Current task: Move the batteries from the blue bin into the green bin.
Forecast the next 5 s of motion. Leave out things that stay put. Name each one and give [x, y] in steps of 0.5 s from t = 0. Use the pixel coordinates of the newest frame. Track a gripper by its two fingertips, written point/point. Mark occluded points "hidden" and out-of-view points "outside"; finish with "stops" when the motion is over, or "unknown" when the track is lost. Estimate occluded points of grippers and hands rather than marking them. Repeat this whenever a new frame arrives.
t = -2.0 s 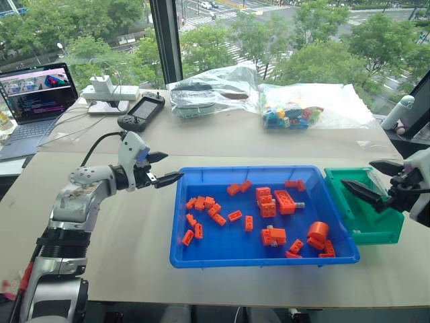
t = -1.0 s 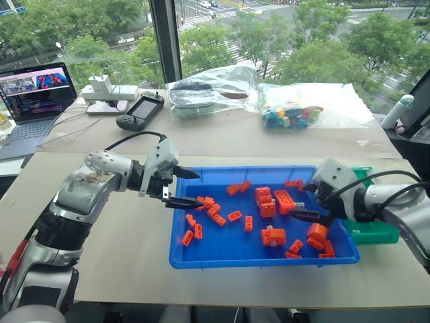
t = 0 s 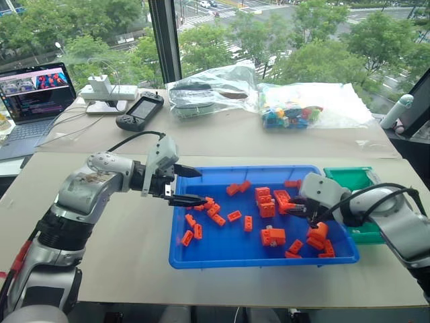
grey battery: [296, 205] hidden [297, 204] hidden [297, 204] [297, 204] [297, 204] hidden hidden [359, 209] [359, 209]
large flat orange brick: [284, 202] [290, 199] [294, 183] [251, 201] [219, 215] stops
left gripper: [202, 174]/[208, 201] [209, 173]/[214, 200] [210, 172]/[215, 199] [201, 176]/[205, 204] [197, 180]/[199, 209] [206, 179]/[208, 207] [213, 178]/[214, 206] [219, 177]/[218, 206] [224, 176]/[223, 205] [235, 166]/[236, 196] [222, 166]/[225, 194]
right gripper: [288, 201]/[285, 211] [292, 203]/[287, 209] [294, 189]/[291, 194] [252, 187]/[246, 203] [243, 178]/[230, 205] [283, 187]/[268, 210] [306, 185]/[293, 202] [329, 172]/[321, 182] [352, 159]/[348, 161] [361, 187]/[356, 190] [306, 163]/[289, 187]

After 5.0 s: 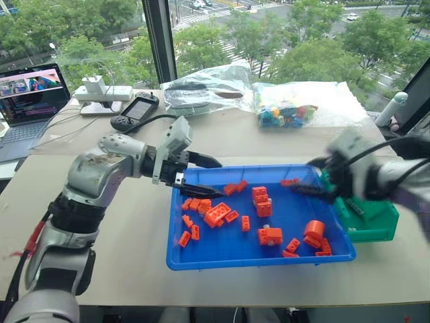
grey battery: hidden hidden hidden hidden hidden [261, 200] [261, 200] [261, 200] [266, 201] hidden [353, 203]
stepped orange block: [265, 202] [265, 202] [265, 202] [251, 200] [236, 198] [226, 207] stops
left gripper: [222, 166]/[225, 194] [214, 174]/[216, 201] [213, 173]/[215, 200] [214, 172]/[217, 199] [215, 171]/[218, 199] [217, 170]/[219, 199] [219, 173]/[220, 201] [216, 174]/[217, 202] [215, 172]/[216, 201] [223, 172]/[225, 200] [224, 172]/[226, 200]
right gripper: [306, 163]/[289, 187] [279, 187]/[256, 196] [272, 199]/[254, 208] [262, 199]/[246, 209] [251, 199]/[237, 211] [262, 190]/[244, 206] [272, 192]/[257, 211] [266, 196]/[249, 206] [265, 200]/[256, 206] [330, 171]/[324, 175] [345, 183]/[340, 187]

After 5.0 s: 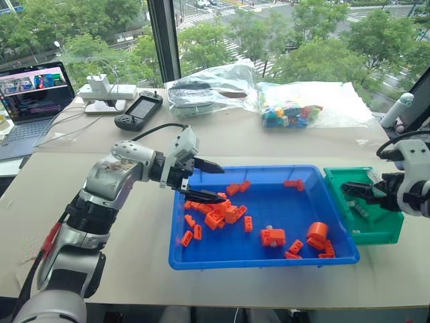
small orange brick: [277, 233] [277, 233] [277, 233] [282, 220] [290, 199] hidden hidden [308, 195] [308, 195] hidden [308, 195]
small orange brick: [280, 237] [280, 237] [280, 237] hidden [280, 237] [280, 237] [280, 237] [280, 237] [279, 236] [292, 194] [298, 188]
right gripper: [345, 183]/[340, 187] [308, 186]/[287, 205] [284, 222]/[270, 246] [279, 215]/[272, 225] [286, 196]/[278, 208] [283, 198]/[271, 223] [284, 213]/[275, 239] [282, 221]/[276, 248] [277, 227]/[274, 243] [292, 186]/[286, 199] [289, 193]/[284, 211]

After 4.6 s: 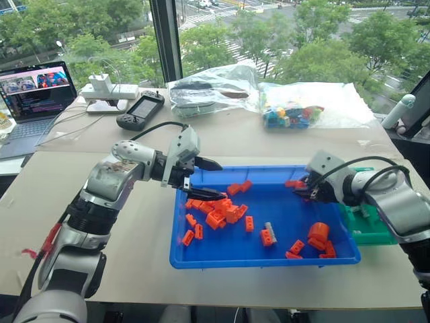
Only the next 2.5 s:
grey battery: [270, 232] [270, 232] [270, 232] [281, 220] [298, 199] [369, 186]
right gripper: [300, 180]/[293, 192] [287, 196]/[282, 216] [273, 213]/[272, 240] [281, 205]/[278, 232] [299, 187]/[294, 209] [373, 178]/[358, 197]

